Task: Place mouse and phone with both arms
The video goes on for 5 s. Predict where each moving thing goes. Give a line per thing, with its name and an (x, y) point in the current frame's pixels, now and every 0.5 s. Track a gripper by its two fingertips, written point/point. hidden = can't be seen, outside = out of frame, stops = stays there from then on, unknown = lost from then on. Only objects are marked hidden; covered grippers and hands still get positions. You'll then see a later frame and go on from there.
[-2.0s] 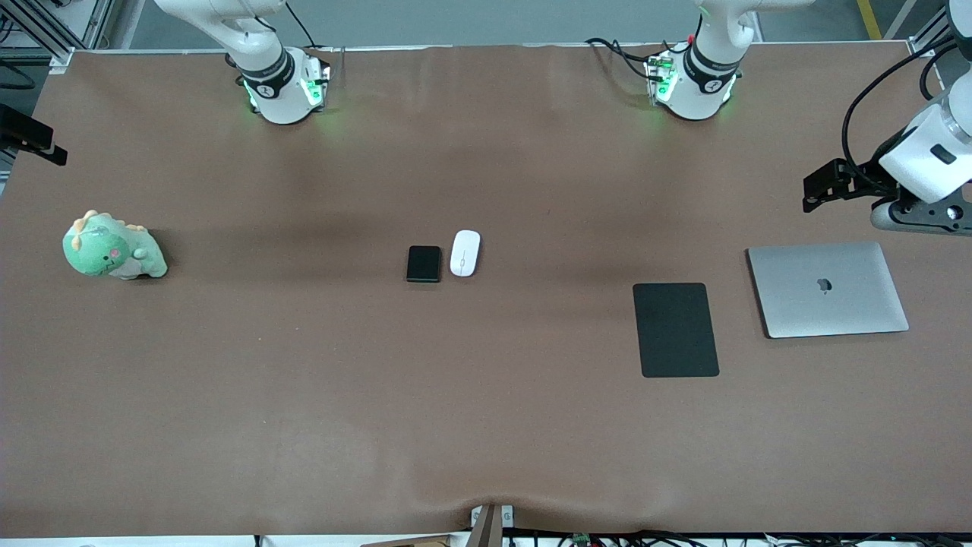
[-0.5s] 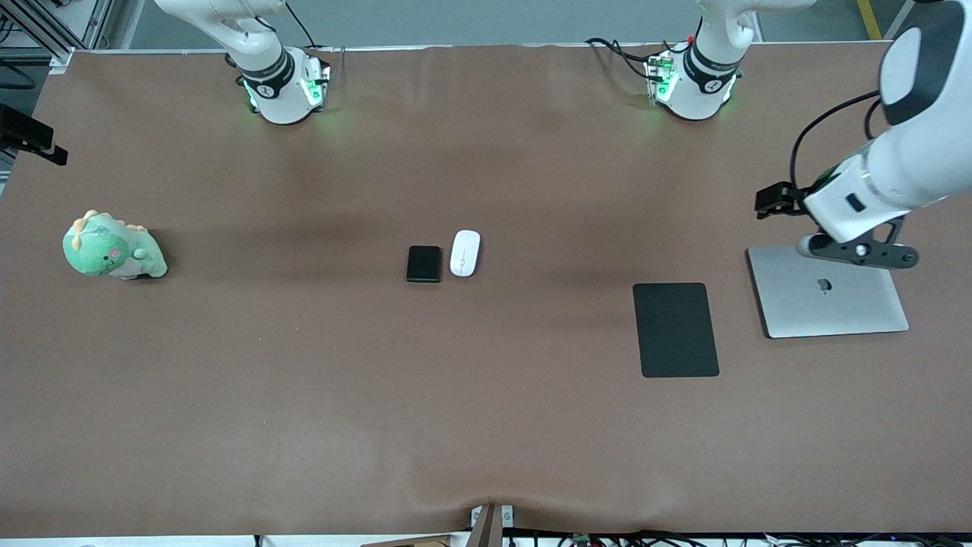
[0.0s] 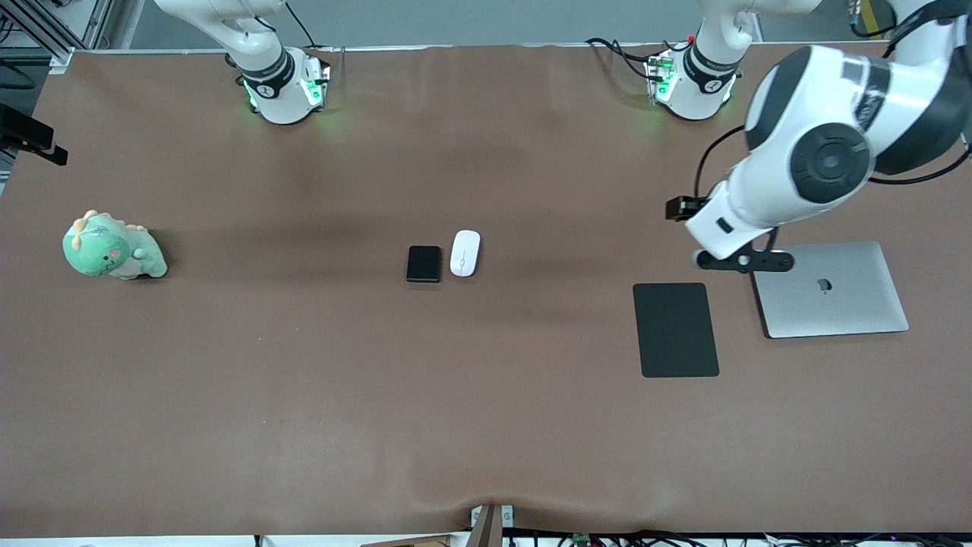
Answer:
robot's left gripper: (678, 216)/(733, 217) (652, 219)/(705, 218) (624, 225)/(676, 220) (581, 218)/(636, 212) (471, 200)/(524, 198) (431, 220)/(479, 218) (431, 210)/(476, 208) (429, 196)/(470, 199) (437, 222)/(477, 227) (444, 253)/(483, 258) (449, 252)/(486, 258)
robot's right gripper: (0, 163)/(65, 159) (0, 163)/(65, 159) (0, 163)/(65, 159) (1, 163)/(65, 159) (1, 163)/(65, 159) (1, 163)/(65, 159) (0, 163)/(65, 160) outside/(63, 170) (13, 216)/(76, 212) (31, 246)/(91, 243) (62, 277)/(118, 273)

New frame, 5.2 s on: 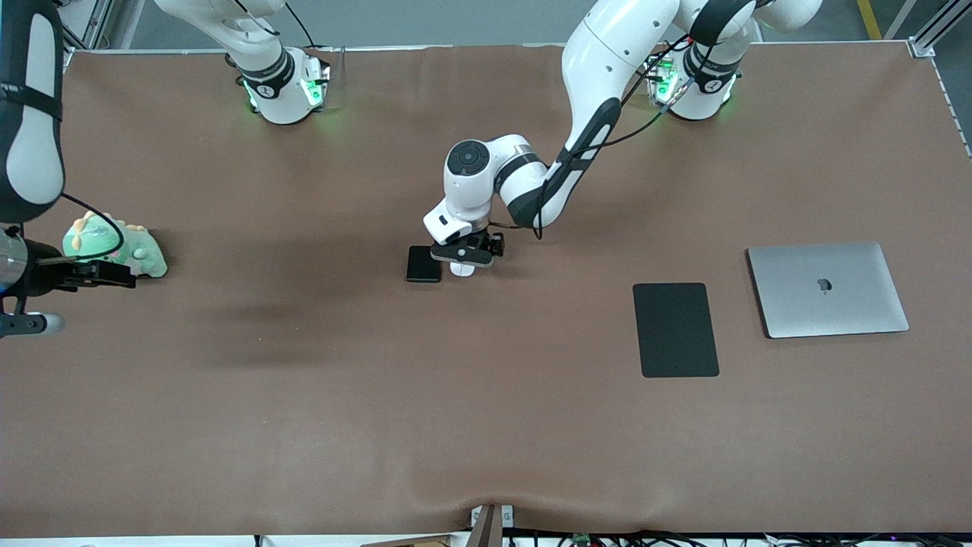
white computer mouse: (465, 252) (463, 253) (463, 256) (476, 270) (511, 293) (583, 315) (635, 318) (686, 322) (697, 324) (680, 327) (675, 333)
robot's left gripper: (450, 252)/(487, 258) (444, 254)/(481, 260) (449, 256)/(473, 260) (445, 264)/(469, 266) (492, 301)/(519, 297) (583, 334)/(610, 325) (660, 343)/(689, 336) (685, 331)/(714, 330) (679, 332)/(705, 333) (670, 331)/(696, 333) (659, 340)/(685, 342)
robot's right gripper: (78, 286)/(131, 282) (121, 288)/(171, 286) (188, 276)/(237, 278) (235, 272)/(283, 278) (295, 275)/(340, 282) (347, 273)/(387, 280) (375, 268)/(415, 272) (392, 271)/(429, 274) (402, 268)/(439, 271) stops

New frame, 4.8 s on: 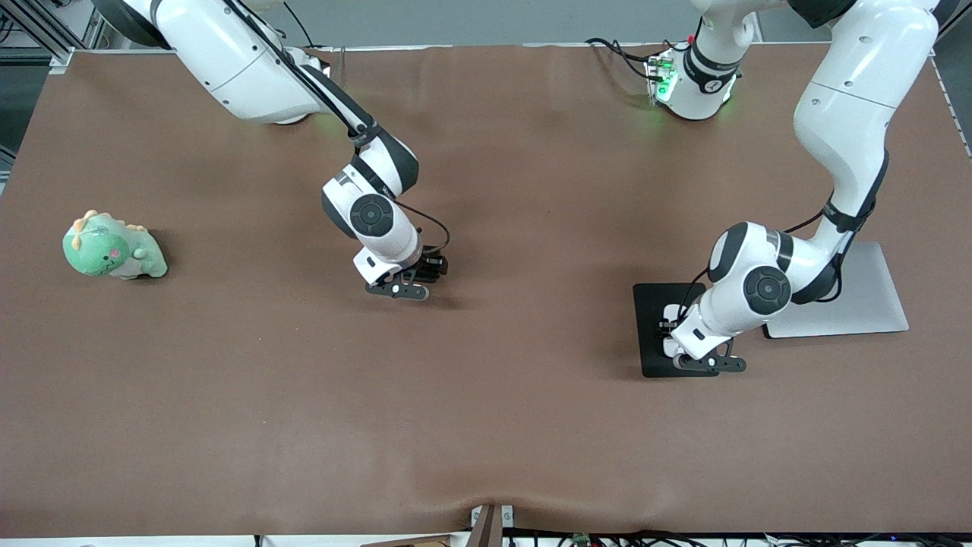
small black phone: (424, 263) (412, 273) (369, 292) (306, 291) (248, 286) (224, 282) stops
robot's left gripper: (662, 337)/(687, 339) (653, 339)/(691, 341) (659, 340)/(700, 341) (697, 322)/(746, 321) (718, 300)/(771, 297) (771, 265)/(825, 265) (802, 207)/(863, 212) (816, 184)/(881, 194) (825, 181)/(892, 190) stops
robot's right gripper: (406, 271)/(436, 274) (396, 281)/(426, 285) (352, 298)/(382, 305) (290, 300)/(322, 304) (240, 297)/(272, 297) (202, 291)/(234, 289) (203, 290)/(238, 288) (188, 302)/(228, 299) (162, 313)/(205, 312) (125, 307)/(171, 309) (77, 289)/(127, 292)

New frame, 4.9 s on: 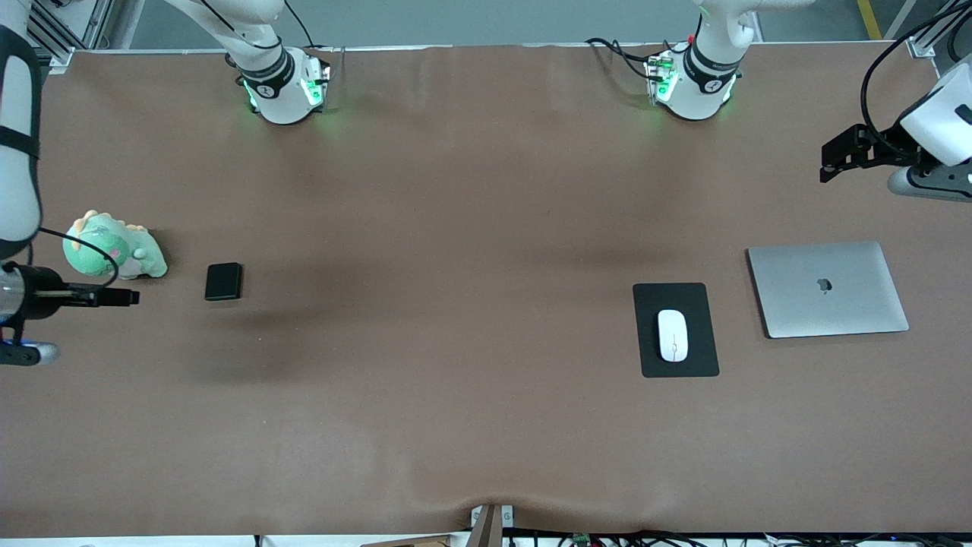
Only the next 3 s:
robot's right gripper: (87, 294)/(136, 298) (49, 271)/(107, 272) (9, 218)/(78, 215) outside/(66, 165) (3, 163)/(74, 156) (11, 165)/(81, 156) (14, 167)/(85, 157)

